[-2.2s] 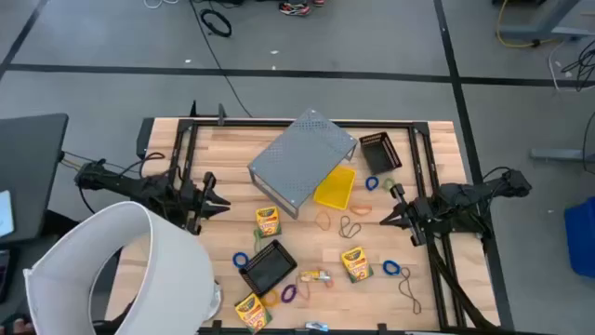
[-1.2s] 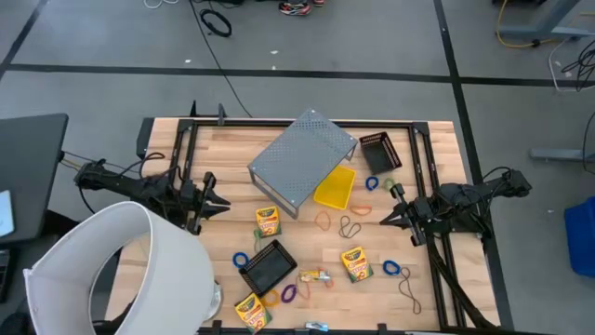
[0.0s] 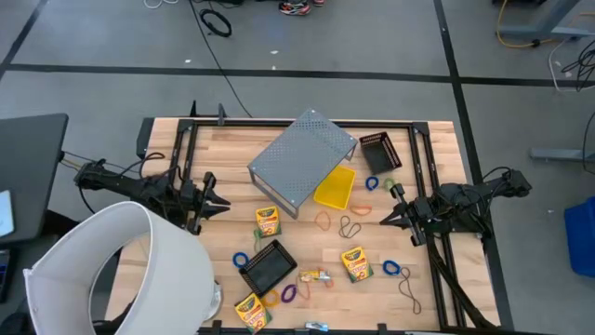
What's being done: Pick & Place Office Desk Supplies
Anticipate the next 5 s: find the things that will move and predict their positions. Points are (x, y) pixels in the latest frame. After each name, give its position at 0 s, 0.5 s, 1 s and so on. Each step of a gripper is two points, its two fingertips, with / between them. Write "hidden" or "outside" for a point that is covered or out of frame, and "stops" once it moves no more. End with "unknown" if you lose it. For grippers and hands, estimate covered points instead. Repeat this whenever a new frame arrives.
robot's left gripper: (231, 204)/(230, 208) (231, 204)/(230, 208) (231, 204)/(230, 208) (232, 202)/(231, 206) (233, 201)/(232, 205) (235, 199)/(234, 203) (238, 197)/(237, 206) (239, 189)/(240, 203) stops
robot's right gripper: (380, 224)/(379, 223) (380, 224)/(379, 224) (382, 227)/(381, 226) (381, 221)/(381, 221) (381, 210)/(381, 209) (376, 193)/(376, 192) (369, 208)/(369, 195) (357, 214)/(359, 200) (366, 219)/(366, 206) stops

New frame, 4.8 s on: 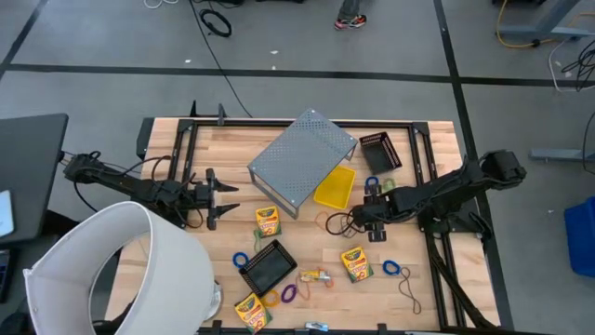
robot's right gripper: (365, 221)/(364, 208) (365, 221)/(363, 212) (364, 219)/(364, 218) (366, 218)/(366, 217) (363, 220)/(361, 210) (358, 220)/(356, 213) (356, 217)/(355, 216) (358, 216)/(358, 215) (361, 209)/(361, 209) (368, 193)/(368, 193) (380, 170)/(380, 170)

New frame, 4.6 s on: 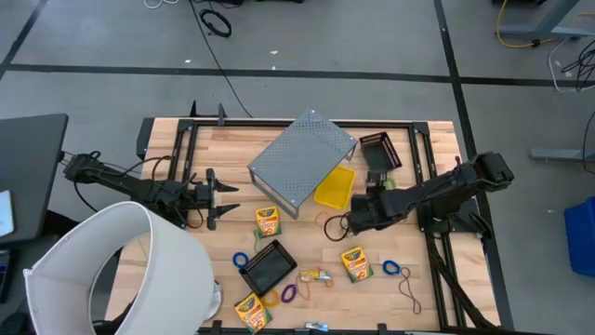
robot's right gripper: (371, 188)/(371, 188) (381, 167)/(381, 167) (382, 161)/(382, 160) (379, 165)/(381, 155) (363, 189)/(363, 178) (356, 234)/(353, 223) (353, 237)/(350, 226) (350, 240)/(347, 229) (349, 236)/(349, 235) (363, 229)/(363, 229) (375, 198)/(375, 198)

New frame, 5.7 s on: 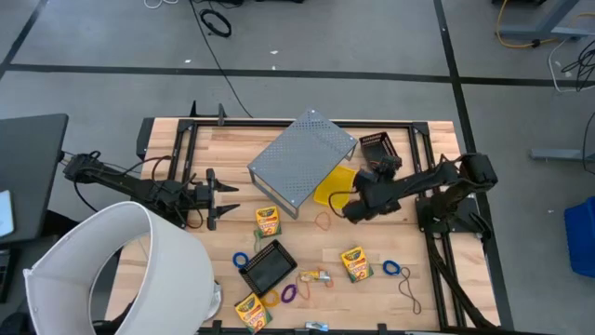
robot's right gripper: (383, 164)/(383, 164) (383, 151)/(383, 151) (385, 149)/(385, 149) (384, 155)/(386, 151) (379, 160)/(383, 150) (385, 177)/(388, 167) (375, 210)/(376, 199) (332, 245)/(330, 234) (325, 234)/(323, 224) (327, 235)/(326, 228) (333, 238)/(333, 238)

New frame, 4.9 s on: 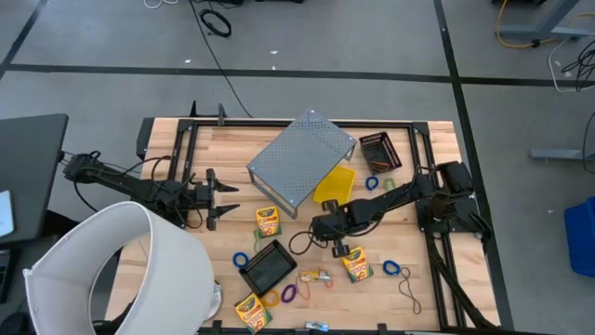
robot's right gripper: (330, 236)/(330, 235) (349, 241)/(349, 241) (363, 211)/(363, 211) (379, 183)/(379, 183) (383, 163)/(383, 163) (384, 158)/(384, 158) (388, 161)/(388, 159) (385, 164)/(389, 155) (379, 185)/(383, 175) (396, 249)/(398, 239) (408, 287)/(412, 276)

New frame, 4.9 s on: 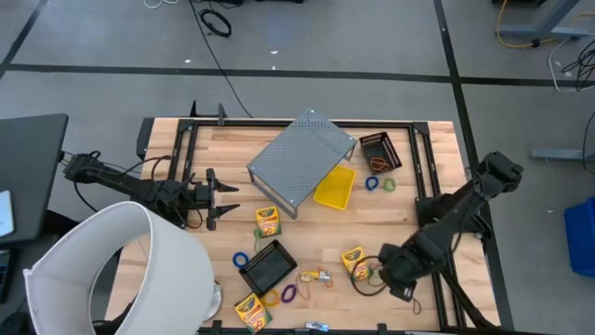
robot's right gripper: (405, 284)/(409, 273) (403, 300)/(408, 289) (405, 306)/(409, 296) (407, 297)/(408, 296) (409, 284)/(409, 284) (406, 273)/(406, 273) (404, 255)/(404, 255) (393, 289)/(396, 283) (403, 293)/(409, 281) (406, 282)/(407, 281) (414, 265)/(414, 265)

